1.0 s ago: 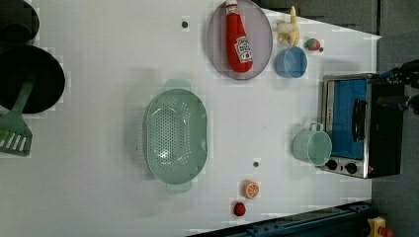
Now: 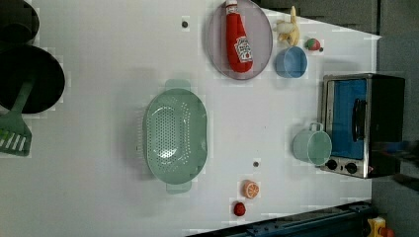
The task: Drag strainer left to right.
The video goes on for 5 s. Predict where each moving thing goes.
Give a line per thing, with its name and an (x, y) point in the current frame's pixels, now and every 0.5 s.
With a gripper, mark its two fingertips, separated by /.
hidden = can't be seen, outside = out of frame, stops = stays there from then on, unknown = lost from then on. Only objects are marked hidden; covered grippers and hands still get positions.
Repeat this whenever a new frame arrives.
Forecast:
green oval strainer: (175, 136) (175, 136) (175, 136) (176, 136) (177, 137) (177, 137) (193, 140) (214, 136) (233, 133) (251, 132) (268, 131)
black robot gripper: (371, 147)/(392, 177) (247, 146)/(277, 171) (186, 136)/(203, 169) (181, 136)/(193, 168) (176, 137)/(183, 167) (179, 127)/(184, 158) (202, 126)/(204, 157) (221, 122)/(223, 152) (239, 119)/(241, 148) (256, 119)/(258, 147) (272, 118)/(274, 145)

